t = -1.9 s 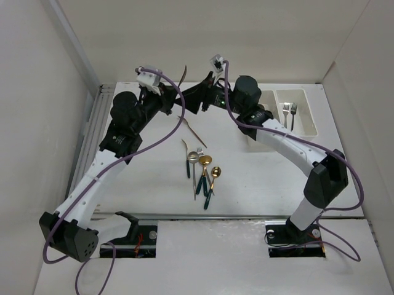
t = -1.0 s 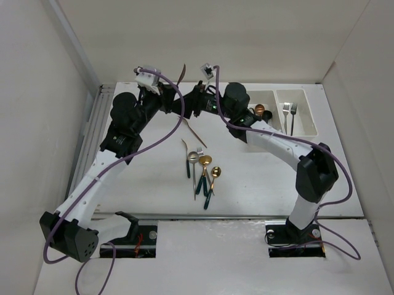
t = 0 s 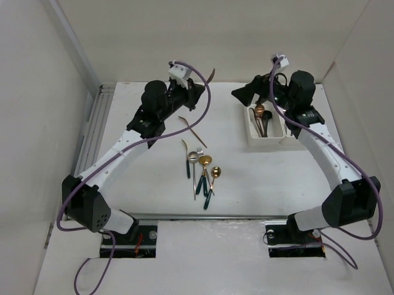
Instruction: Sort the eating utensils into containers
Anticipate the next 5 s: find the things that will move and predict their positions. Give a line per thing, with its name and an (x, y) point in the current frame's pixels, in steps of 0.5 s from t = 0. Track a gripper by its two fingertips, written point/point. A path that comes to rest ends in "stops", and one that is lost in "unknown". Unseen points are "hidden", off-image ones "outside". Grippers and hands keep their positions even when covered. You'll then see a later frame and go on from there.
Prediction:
dark bronze fork: (202, 89) (205, 83) (204, 83) (205, 85) (204, 85) (216, 84) (273, 80) (297, 107) (294, 123) hidden hidden
robot's left gripper: (203, 86)/(204, 86) (206, 79)/(207, 80) (205, 80)/(206, 81) (205, 81)/(206, 82) (204, 83)/(205, 84) (202, 82)/(207, 87) (180, 83)/(203, 96) (166, 112)/(189, 119) (171, 131)/(182, 133) (178, 144)/(185, 145) (184, 156)/(191, 158)
robot's right gripper: (232, 91)/(245, 85) (219, 83)/(223, 77) (210, 82)/(212, 74) (202, 78)/(203, 73) (198, 76)/(199, 74) (197, 76)/(197, 76) (278, 64)/(278, 64) (297, 102)/(297, 102) (293, 107)/(309, 107) (248, 98)/(267, 93) (248, 109)/(266, 105)

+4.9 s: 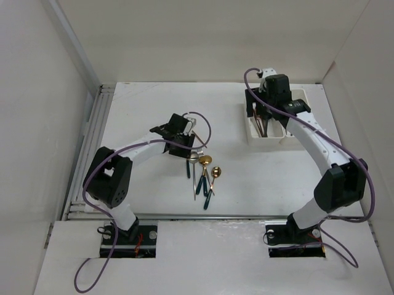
gold fork with green handle: (187, 159) (186, 159) (185, 149) (183, 99) (187, 76) (196, 86) (197, 87) (198, 87) (197, 87) (251, 93) (292, 112)
robot's left gripper: (183, 155)/(189, 157) (183, 163)/(189, 165) (182, 161)/(184, 161) (182, 107)/(183, 107) (194, 90)/(195, 91) (197, 94)/(199, 95) (198, 97)/(200, 99) (199, 96)/(200, 97) (199, 96)/(201, 97) (177, 95)/(199, 103) (162, 112)/(185, 117)
robot's right gripper: (247, 109)/(266, 106) (251, 113)/(270, 110) (256, 109)/(276, 106) (214, 119)/(232, 106) (191, 108)/(203, 90) (187, 107)/(195, 94) (192, 109)/(201, 94) (195, 112)/(201, 99) (189, 108)/(190, 106) (253, 86)/(256, 86) (290, 124)/(293, 124)

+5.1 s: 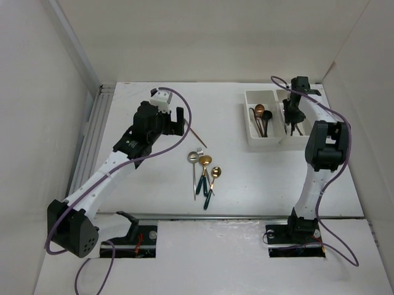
slim copper fork: (193, 132) (193, 132) (193, 132) (197, 130) (198, 131) (198, 131) (200, 126) (222, 103) (303, 82) (294, 115) (291, 119)
robot's left gripper: (161, 115)/(184, 120) (160, 118)/(182, 121) (149, 126)/(169, 124) (147, 126)/(167, 124) (146, 126)/(165, 123) (146, 125)/(165, 123) (147, 125)/(166, 122) (147, 125)/(166, 122) (147, 126)/(167, 123) (147, 127)/(168, 125) (154, 130)/(173, 130)
robot's right gripper: (289, 124)/(295, 123) (284, 107)/(300, 105) (187, 112)/(199, 104) (191, 131)/(200, 126) (196, 131)/(197, 131) (197, 132)/(201, 131) (199, 132)/(199, 132) (206, 95)/(206, 95) (302, 83)/(302, 83) (293, 110)/(294, 110) (287, 93)/(306, 94)

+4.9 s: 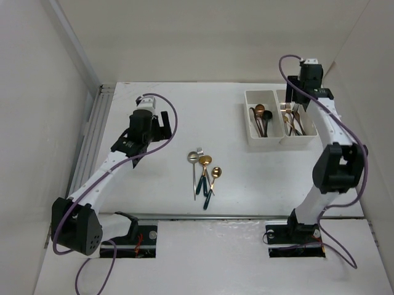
silver spoon: (194, 174) (194, 174) (194, 174) (193, 175) (190, 148) (189, 84) (194, 90) (201, 92) (238, 97) (259, 115) (256, 120)
robot's left gripper: (150, 129)/(170, 128) (179, 162)/(192, 165) (187, 169)/(198, 171) (192, 170)/(194, 171) (182, 153)/(183, 153) (190, 78)/(191, 79) (197, 88)/(198, 88) (195, 88)/(200, 90) (180, 94)/(201, 99) (167, 104)/(190, 108) (159, 110)/(182, 112)
robot's right gripper: (290, 97)/(308, 98) (255, 120)/(274, 121) (258, 134)/(277, 135) (264, 131)/(284, 133) (246, 129)/(265, 124) (192, 110)/(204, 93) (186, 104)/(194, 95) (191, 99)/(191, 98) (250, 90)/(251, 90) (258, 114)/(265, 113) (239, 107)/(255, 108)

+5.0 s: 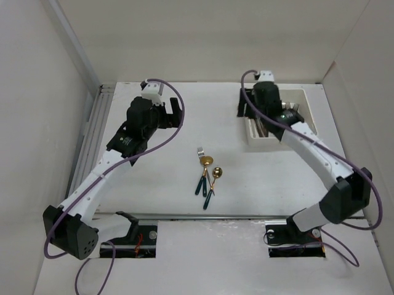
gold spoon with green handle: (212, 187) (212, 187) (212, 187) (213, 190) (208, 190) (219, 171) (230, 129) (254, 95) (260, 90) (263, 115) (263, 120)
robot's left gripper: (159, 110)/(182, 112) (140, 126)/(164, 125) (124, 128)/(150, 126) (125, 133)/(150, 131) (122, 133)/(148, 130) (122, 133)/(147, 130) (124, 132)/(149, 130) (128, 131)/(152, 131) (140, 132)/(163, 134) (146, 131)/(169, 134) (146, 132)/(168, 136)
robot's right gripper: (239, 108)/(255, 108) (209, 169)/(221, 172) (202, 194)/(211, 198) (206, 199)/(213, 202) (204, 202)/(206, 202) (219, 180)/(221, 180) (233, 136)/(234, 136) (254, 95)/(255, 94) (262, 99)/(264, 98) (259, 118)/(268, 117) (230, 114)/(248, 110)

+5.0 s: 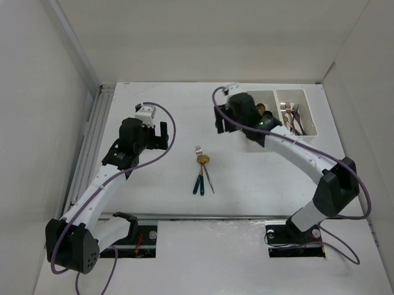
silver fork: (205, 169) (205, 169) (205, 169) (209, 168) (225, 162) (239, 142) (294, 108) (292, 114) (292, 119) stops
robot's left gripper: (146, 132)/(168, 136) (142, 137)/(165, 140) (142, 138)/(165, 141) (141, 138)/(164, 142) (141, 139)/(164, 142) (140, 138)/(163, 142) (147, 138)/(167, 145) (167, 151)/(181, 164) (182, 159)/(192, 172) (192, 174)/(197, 181) (194, 171)/(200, 177)
robot's right gripper: (218, 124)/(231, 120) (199, 174)/(206, 173) (205, 174)/(211, 173) (204, 166)/(205, 166) (229, 160)/(229, 160) (238, 145)/(238, 145) (296, 93)/(296, 93) (291, 110)/(291, 110) (289, 109)/(300, 109) (302, 95)/(316, 96) (303, 98)/(318, 100)

